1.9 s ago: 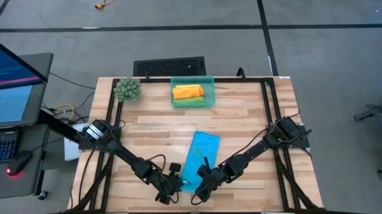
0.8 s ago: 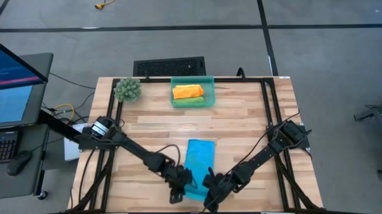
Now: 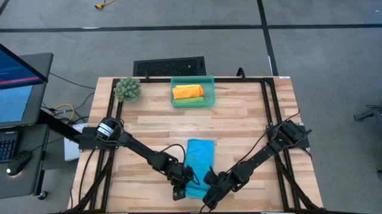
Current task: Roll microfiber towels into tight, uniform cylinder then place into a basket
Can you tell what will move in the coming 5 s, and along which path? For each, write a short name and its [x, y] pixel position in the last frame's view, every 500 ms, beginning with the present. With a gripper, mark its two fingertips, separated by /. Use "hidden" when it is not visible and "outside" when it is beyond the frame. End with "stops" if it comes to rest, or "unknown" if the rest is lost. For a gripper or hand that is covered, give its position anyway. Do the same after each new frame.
robot's right gripper: [206, 197]/[208, 193] [210, 197]/[214, 191] [206, 200]/[206, 191] [206, 200]/[204, 191] [206, 200]/[205, 193] [207, 192]/[206, 186] [207, 193]/[207, 187] [207, 193]/[207, 188] [205, 194]/[205, 189] [214, 202]/[214, 195] [208, 202]/[206, 191]

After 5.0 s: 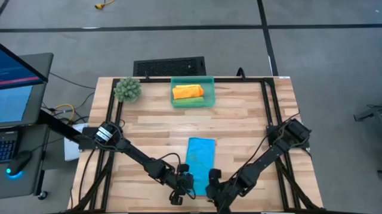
blue microfiber towel: [199, 166] [199, 166] [199, 166] [199, 171] [199, 175] [199, 179] [199, 179] [198, 178] [196, 174] [193, 170] [190, 167]
robot's left gripper: [189, 187]/[188, 191] [189, 186]/[188, 190] [188, 184]/[187, 188] [184, 180]/[184, 184] [180, 183]/[179, 187] [180, 188]/[179, 192] [182, 186]/[181, 190] [181, 191]/[180, 194] [180, 192]/[178, 195] [180, 192]/[179, 196] [182, 189]/[180, 193]
robot's right gripper: [208, 202]/[206, 191] [208, 200]/[206, 190] [204, 193]/[204, 186] [203, 190]/[203, 189] [200, 199]/[200, 199] [199, 207]/[199, 206] [198, 205]/[198, 205] [201, 203]/[201, 203] [207, 194]/[207, 194] [205, 186]/[205, 186] [204, 179]/[204, 179]

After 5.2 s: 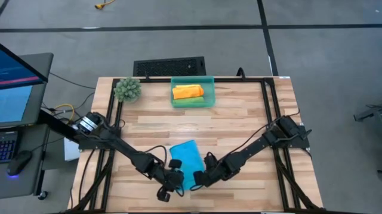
robot's left gripper: [181, 185]/[180, 189] [184, 184]/[183, 189] [191, 180]/[190, 185] [185, 181]/[185, 185] [185, 182]/[185, 186] [184, 182]/[184, 186] [184, 182]/[184, 186] [183, 183]/[184, 186] [183, 184]/[183, 188] [178, 180]/[178, 184] [175, 180]/[175, 183]
robot's right gripper: [205, 177]/[205, 177] [205, 175]/[205, 175] [205, 175]/[205, 175] [204, 176]/[205, 176] [199, 177]/[202, 175] [208, 173]/[211, 169] [210, 181]/[208, 173] [208, 184]/[203, 176] [205, 182]/[201, 175] [200, 180]/[200, 179] [199, 186]/[199, 185]

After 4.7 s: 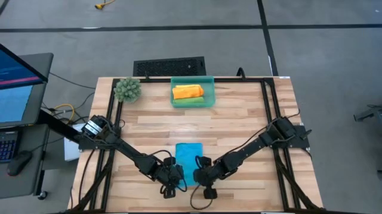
blue microfiber towel: [189, 165] [195, 170] [194, 170] [194, 171] [194, 172] [194, 173] [195, 177] [196, 174] [197, 171] [197, 169] [198, 168]
robot's left gripper: [177, 180]/[177, 184] [170, 177]/[170, 181] [174, 185]/[174, 189] [178, 184]/[176, 188] [180, 181]/[179, 185] [181, 181]/[181, 182] [176, 191]/[176, 191] [180, 181]/[180, 181] [182, 176]/[182, 176] stops
robot's right gripper: [199, 184]/[199, 183] [201, 189]/[201, 188] [199, 190]/[199, 190] [197, 190]/[197, 190] [197, 190]/[197, 190] [198, 192]/[198, 192] [200, 197]/[200, 196] [203, 192]/[204, 192] [202, 193]/[205, 190] [204, 194]/[209, 187] [206, 195]/[206, 185]

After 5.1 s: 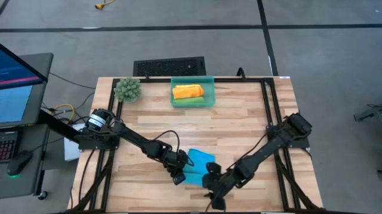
blue microfiber towel: [198, 168] [197, 168] [197, 167] [196, 169] [196, 173] [195, 177] [196, 182] [196, 185] [196, 184] [198, 184] [197, 187]
robot's left gripper: [181, 174]/[181, 175] [181, 174]/[181, 175] [182, 173]/[183, 175] [182, 172]/[184, 175] [182, 171]/[184, 174] [182, 168]/[184, 171] [180, 174]/[180, 178] [182, 193]/[180, 197] [181, 192]/[180, 196] [181, 188]/[180, 192] [187, 182]/[186, 184]
robot's right gripper: [204, 196]/[203, 185] [204, 191]/[201, 181] [204, 191]/[202, 181] [205, 184]/[203, 175] [204, 183]/[203, 178] [204, 190]/[204, 190] [207, 196]/[206, 196] [203, 199]/[203, 199] [202, 198]/[202, 198] [203, 201]/[203, 201] [206, 205]/[206, 205]

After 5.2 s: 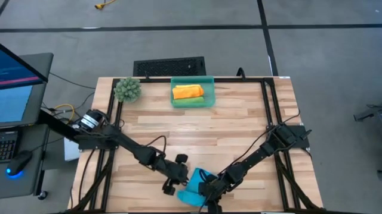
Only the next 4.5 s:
blue microfiber towel: [197, 188] [196, 188] [197, 188] [199, 190] [198, 187] [196, 184] [195, 183] stops
robot's left gripper: [189, 181]/[188, 182] [199, 175]/[199, 175] [196, 173]/[196, 173] [195, 173]/[195, 173] [194, 171]/[194, 171] [192, 169]/[192, 169] [192, 167]/[192, 170] [191, 160]/[191, 165] [186, 176]/[183, 183] [185, 185]/[183, 191]
robot's right gripper: [206, 205]/[206, 205] [204, 203]/[204, 203] [206, 204]/[206, 204] [207, 208]/[207, 208] [208, 205]/[208, 205] [206, 199]/[206, 199] [205, 198]/[205, 198] stops

